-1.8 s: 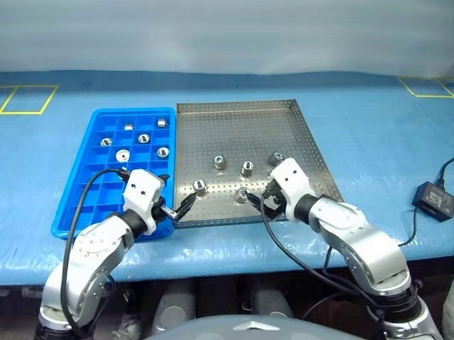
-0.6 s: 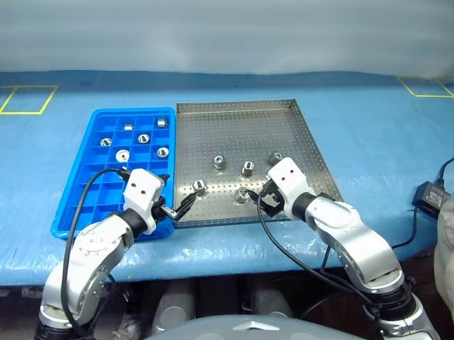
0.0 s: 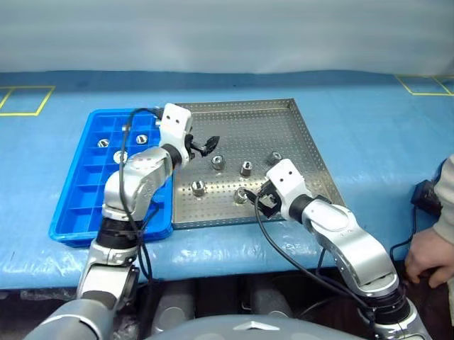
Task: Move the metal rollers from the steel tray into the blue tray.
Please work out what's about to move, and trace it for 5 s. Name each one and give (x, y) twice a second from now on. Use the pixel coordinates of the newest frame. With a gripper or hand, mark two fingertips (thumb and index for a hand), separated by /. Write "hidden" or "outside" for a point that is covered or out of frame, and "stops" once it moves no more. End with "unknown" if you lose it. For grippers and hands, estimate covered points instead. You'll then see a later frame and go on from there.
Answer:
metal roller: (218, 162) (174, 157) (130, 152) (87, 154) hidden (84, 178) (82, 181) (82, 181) (86, 179) hidden (94, 174)
metal roller: (199, 188) (199, 187) (200, 187) (203, 186) (202, 187) (196, 189) (192, 190) (192, 182) (150, 160) (117, 170) hidden
metal roller: hidden hidden hidden (288, 191) (287, 190) hidden hidden (278, 187) (280, 188) (284, 190) (286, 191)
left gripper: (189, 127)/(219, 137) (153, 134)/(179, 139) (118, 140)/(139, 141) (81, 152)/(98, 151) (113, 138)/(141, 140) (166, 149)/(194, 162) (187, 174)/(205, 192) (187, 175)/(201, 188) (144, 155)/(159, 159) (110, 166)/(127, 164) (131, 156)/(159, 158)
right gripper: (244, 189)/(270, 174) (230, 190)/(255, 172) (217, 190)/(240, 170) (196, 193)/(219, 169) (205, 198)/(227, 175) (218, 202)/(241, 180) (221, 201)/(245, 181) (219, 199)/(244, 180) (213, 197)/(237, 176) (203, 199)/(225, 174) (213, 198)/(235, 174)
human hand: (432, 285)/(415, 281) (432, 290)/(414, 281) (431, 294)/(412, 282) (433, 300)/(414, 285) (430, 299)/(412, 283) (423, 291)/(405, 276) (418, 285)/(400, 270) (419, 285)/(401, 270) (422, 289)/(404, 274) (426, 295)/(408, 279) (428, 298)/(410, 282)

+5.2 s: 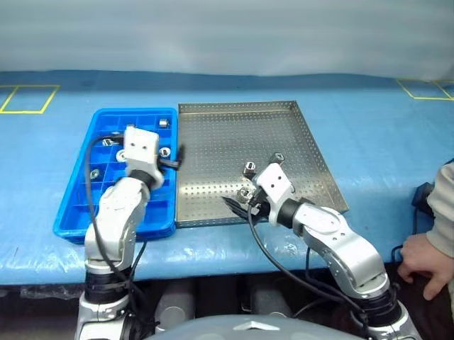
metal roller: (94, 174) (82, 182) (88, 178) (97, 173) (107, 168) (103, 170) (98, 172) (96, 173) (108, 167) (133, 155) (138, 153)
metal roller: hidden (103, 198) (108, 196) (116, 191) (124, 186) (120, 188) (117, 190) (114, 191) (125, 186) (147, 175) (152, 173)
metal roller: (244, 195) (236, 194) hidden hidden hidden hidden hidden (86, 221) (86, 221) hidden (123, 195)
metal roller: (249, 169) (239, 168) (244, 169) (252, 169) (259, 171) (255, 170) (252, 169) (245, 167) (215, 160) (191, 159) (183, 161)
metal roller: (277, 159) (266, 157) (271, 158) (279, 160) (287, 163) (284, 161) (281, 160) (279, 159) (290, 163) (314, 172) (319, 174)
metal roller: (287, 191) (276, 187) (281, 189) (288, 191) (296, 194) (293, 192) (290, 191) (288, 190) (298, 195) (318, 206) (328, 212)
left gripper: (148, 140)/(182, 145) (227, 181)/(248, 201) (185, 184)/(205, 197) (131, 187)/(153, 190) (85, 191)/(108, 187) (132, 190)/(156, 196) (179, 188)/(205, 204) (196, 184)/(224, 203) (145, 179)/(180, 186) (114, 182)/(154, 183) (129, 176)/(167, 180)
right gripper: (221, 197)/(245, 175) (250, 200)/(277, 183) (231, 203)/(254, 181) (206, 205)/(226, 179) (184, 208)/(199, 176) (205, 193)/(223, 170) (226, 178)/(247, 163) (236, 167)/(254, 158) (206, 162)/(221, 152) (182, 160)/(197, 150) (198, 156)/(218, 147)
human hand: (428, 298)/(410, 282) (418, 284)/(399, 268) (422, 291)/(404, 275) (429, 302)/(411, 284) (436, 312)/(419, 295) (433, 308)/(416, 291) (430, 303)/(414, 286) (428, 301)/(412, 285) (436, 311)/(419, 297) (448, 327)/(431, 317) outside

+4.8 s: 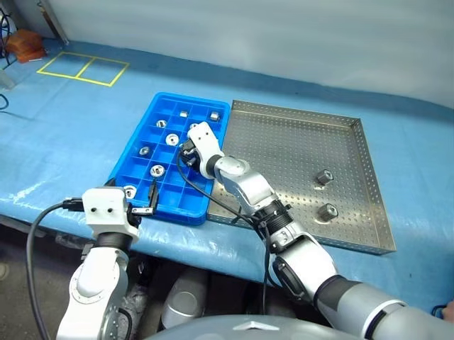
metal roller: (144, 151) (128, 157) (106, 167) (88, 177) (90, 176) (91, 176) (97, 173) (103, 169) (113, 164) (131, 156) (130, 156)
metal roller: (157, 171) (143, 176) (123, 186) (107, 195) (109, 194) (110, 194) (115, 191) (121, 188) (130, 183) (145, 176) (145, 176)
metal roller: (128, 192) (114, 200) (94, 214) (79, 227) (80, 226) (81, 225) (87, 221) (92, 217) (93, 216) hidden (116, 200)
metal roller: (190, 159) (171, 164) (149, 170) (135, 174) (137, 172) (139, 173) (144, 171) (149, 169) (158, 166) (174, 161) (174, 161)
metal roller: (324, 177) (310, 170) (290, 162) (263, 147) (239, 155) (231, 166) (236, 165) (237, 165) (212, 164) (188, 170) (186, 181)
metal roller: (328, 212) hidden hidden hidden hidden hidden hidden (295, 193) (303, 197) (316, 205) hidden
left gripper: (114, 178)/(155, 179) (151, 173)/(187, 181) (186, 172)/(217, 187) (206, 177)/(234, 196) (206, 178)/(233, 196) (199, 177)/(228, 193) (190, 177)/(221, 191) (179, 177)/(210, 188) (154, 179)/(188, 185) (148, 194)/(182, 202) (176, 196)/(207, 212)
right gripper: (182, 160)/(197, 150) (222, 149)/(249, 141) (253, 149)/(285, 142) (261, 158)/(291, 152) (258, 159)/(289, 153) (240, 154)/(269, 146) (230, 159)/(253, 151) (229, 167)/(245, 159) (205, 166)/(219, 157) (180, 173)/(194, 161) (204, 164)/(224, 150)
human hand: outside outside (362, 220)/(350, 216) (263, 153)/(256, 144) (241, 154)/(232, 147) (340, 218)/(327, 215) (417, 286)/(403, 280) (424, 315)/(411, 306) (426, 316)/(414, 307) outside outside

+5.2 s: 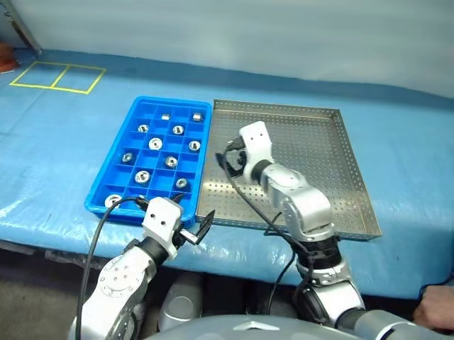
metal roller: (128, 157) (90, 176) (91, 176) (99, 171) (124, 160) (160, 146) (170, 143) (141, 154) (96, 172) stops
metal roller: (143, 177) (109, 194) (110, 194) (117, 189) (139, 179) (171, 167) (180, 164) (154, 174) (115, 190) stops
metal roller: (113, 202) (80, 225) (81, 225) (85, 222) hidden (149, 182) (151, 181) (125, 196) (86, 220) stops
metal roller: (171, 162) (138, 173) (138, 173) (146, 170) (168, 163) (200, 157) (208, 155) (183, 161) (143, 169) (184, 151) (237, 169)
metal roller: (182, 183) (157, 191) (157, 191) hidden (185, 185) (213, 180) hidden hidden hidden hidden hidden
metal roller: hidden (283, 188) (277, 185) (241, 173) (197, 167) (187, 190) (187, 190) (165, 199) (131, 213) stops
left gripper: (184, 193)/(214, 210) (211, 193)/(238, 216) (208, 191)/(234, 212) (174, 184)/(205, 194) (121, 189)/(160, 189) (120, 202)/(160, 200) (137, 193)/(174, 196) (154, 180)/(188, 189) (171, 171)/(201, 186) stops
right gripper: (216, 154)/(240, 139) (265, 181)/(297, 176) (267, 186)/(286, 180) (234, 174)/(248, 165) (189, 170)/(203, 159) (178, 192)/(192, 181) (179, 190)/(201, 171) (202, 186)/(228, 167) (235, 188)/(260, 174) stops
human hand: outside (414, 303)/(403, 293) (416, 304)/(404, 294) (423, 312)/(409, 302) (438, 326)/(419, 319) outside (450, 329)/(437, 319) (322, 213)/(312, 204) (143, 172)/(136, 164) (187, 155)/(180, 145) (236, 157)/(232, 151)

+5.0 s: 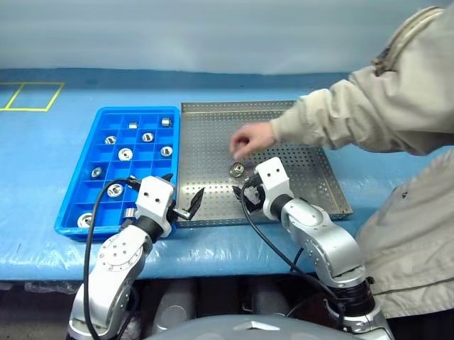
metal roller: (96, 172) (96, 172) (95, 174) (95, 174) (104, 169) (129, 158) (150, 149) (138, 153) (92, 175) (85, 179) (89, 178)
metal roller: (115, 190) (115, 190) (114, 191) (114, 191) hidden (144, 177) (162, 169) (152, 173) (111, 194) stops
metal roller: (86, 220) (86, 220) (85, 222) (85, 222) (93, 216) (114, 202) (133, 189) hidden (75, 230) (77, 229) (80, 227)
metal roller: (237, 169) (231, 168) (231, 170) (232, 178) (202, 147) (193, 154) (191, 158) (177, 159) (139, 175) stops
metal roller: hidden hidden hidden hidden (168, 188) (188, 183) (204, 179) (194, 181) hidden hidden hidden
metal roller: (131, 213) (131, 213) (130, 215) (130, 215) hidden (156, 202) (171, 194) (162, 198) (127, 216) stops
left gripper: (173, 174)/(204, 188) (173, 174)/(204, 188) (176, 174)/(206, 188) (175, 176)/(205, 189) (135, 174)/(174, 178) (128, 180)/(167, 182) (128, 181)/(167, 184) (143, 162)/(179, 171) (169, 167)/(199, 180) (173, 172)/(201, 185) (171, 173)/(200, 186)
right gripper: (233, 186)/(258, 173) (233, 186)/(258, 173) (217, 165)/(240, 157) (224, 180)/(240, 171) (194, 149)/(209, 140) (184, 157)/(200, 146) (181, 162)/(198, 150) (198, 149)/(222, 134) (237, 178)/(264, 167) (241, 185)/(268, 174) (240, 186)/(266, 174)
human hand: (236, 157)/(232, 151) (445, 333)/(430, 321) (399, 297)/(387, 285) (398, 297)/(384, 284) (404, 306)/(391, 295) outside outside outside (403, 292)/(389, 283) (418, 303)/(397, 299) outside

